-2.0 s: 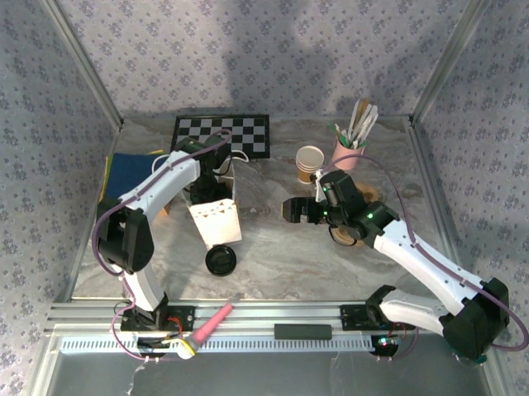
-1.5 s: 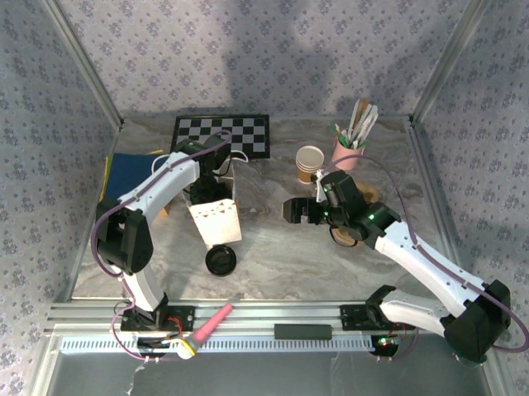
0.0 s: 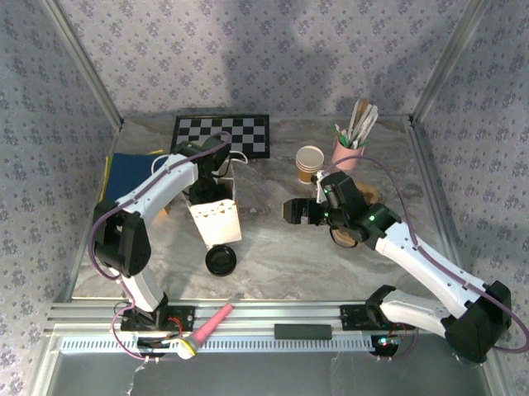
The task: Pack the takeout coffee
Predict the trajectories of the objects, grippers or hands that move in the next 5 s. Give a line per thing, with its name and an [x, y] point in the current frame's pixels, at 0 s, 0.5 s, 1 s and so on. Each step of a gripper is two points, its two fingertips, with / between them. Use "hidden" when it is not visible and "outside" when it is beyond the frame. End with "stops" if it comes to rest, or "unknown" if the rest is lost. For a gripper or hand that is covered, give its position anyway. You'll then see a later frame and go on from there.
robot's left gripper: [207, 215]/[224, 212] [202, 216]/[220, 213] [200, 216]/[219, 213] [199, 215]/[219, 213] stops

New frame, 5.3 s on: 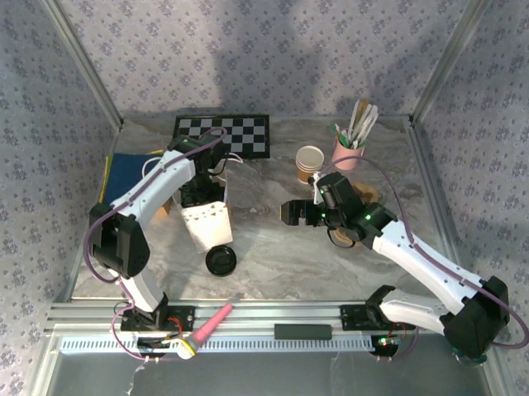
green straw: [341, 142] [341, 142] [341, 142] [341, 142] [341, 142] [341, 142] [341, 142] [341, 142] [342, 142] [342, 141] [328, 122]
robot's left gripper: [195, 214]/[220, 211] [195, 214]/[219, 210] [195, 213]/[220, 209] [195, 212]/[219, 208] [194, 208]/[219, 205] [190, 197]/[216, 192] [186, 171]/[213, 163] [177, 152]/[211, 142] [180, 151]/[214, 143] [175, 153]/[209, 144] [162, 154]/[196, 142]
robot's right gripper: [284, 211]/[312, 210] [284, 211]/[311, 210] [284, 211]/[311, 210] [284, 211]/[311, 210] [284, 211]/[311, 210] [286, 207]/[314, 207] [309, 184]/[338, 190] [360, 147]/[373, 154] [367, 141]/[372, 143] [369, 139]/[369, 139] [375, 115]/[375, 115]

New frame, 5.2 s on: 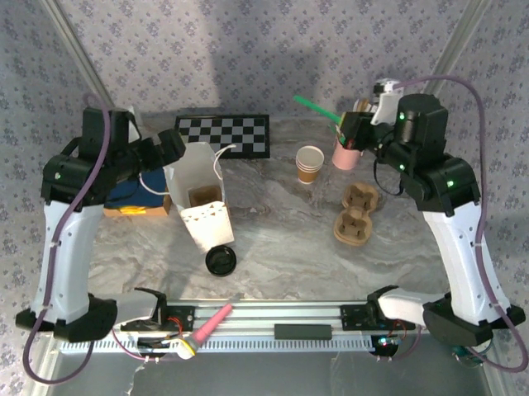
patterned paper bag: [201, 198] [201, 198] [201, 198] [192, 198] [188, 198] [180, 202] [164, 206] [169, 208] [179, 203] [199, 195] [214, 196]
green straw: [319, 110] [212, 153] hidden hidden hidden hidden [175, 224] [181, 223] [191, 215] hidden hidden
coffee cup with black lid: hidden hidden hidden hidden hidden hidden [156, 218] [164, 220] [170, 215] [192, 208] [206, 210]
brown cardboard cup carrier: [209, 212] [209, 212] [209, 212] hidden [198, 215] [190, 215] [175, 215] [179, 215] [186, 209] [207, 204] [221, 206]
robot's left gripper: [143, 159]/[177, 144] [112, 186]/[145, 165] [108, 201]/[139, 178] [112, 206]/[134, 184] [117, 194]/[137, 173] [121, 168]/[142, 143] [127, 175]/[148, 150] [130, 177]/[150, 152] [133, 177]/[152, 152] [152, 178]/[172, 155] [167, 177]/[189, 156]
robot's right gripper: [344, 116]/[344, 116] [234, 148]/[234, 148] [199, 181]/[215, 169] [208, 167]/[238, 146] [242, 155]/[274, 143] [240, 157]/[271, 146] [224, 167]/[253, 158] [192, 198]/[208, 191] [216, 181]/[216, 181] [233, 174]/[233, 174] [249, 174]/[249, 174]

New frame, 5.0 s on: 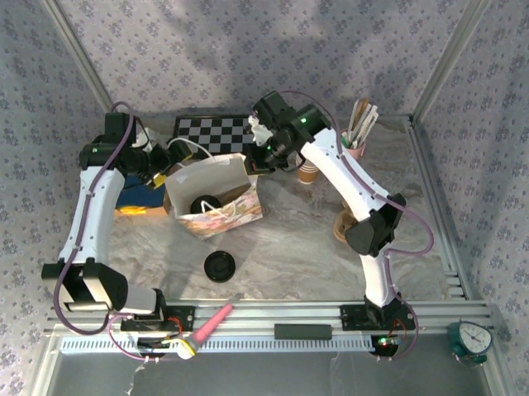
patterned paper bag: [214, 196] [213, 195] [214, 193] [214, 190] [215, 191] [214, 189] [213, 186] [212, 183] [214, 185] [215, 186] [217, 188]
robot's left gripper: [167, 177]/[189, 156] [175, 177]/[200, 163] [153, 167]/[174, 148] [146, 188]/[160, 167] [164, 199]/[181, 181] [173, 210]/[190, 194] [162, 213]/[179, 194] [163, 206]/[179, 188] [167, 207]/[183, 190] [177, 219]/[194, 202] [163, 218]/[180, 199]
robot's right gripper: [249, 174]/[249, 174] [248, 174]/[248, 174] [250, 171]/[250, 171] [250, 169]/[250, 169] [248, 167]/[248, 167] [253, 161]/[253, 161] [245, 160]/[250, 160] [232, 150]/[256, 151] [259, 165]/[267, 165] [247, 170]/[253, 170] [248, 164]/[256, 165]

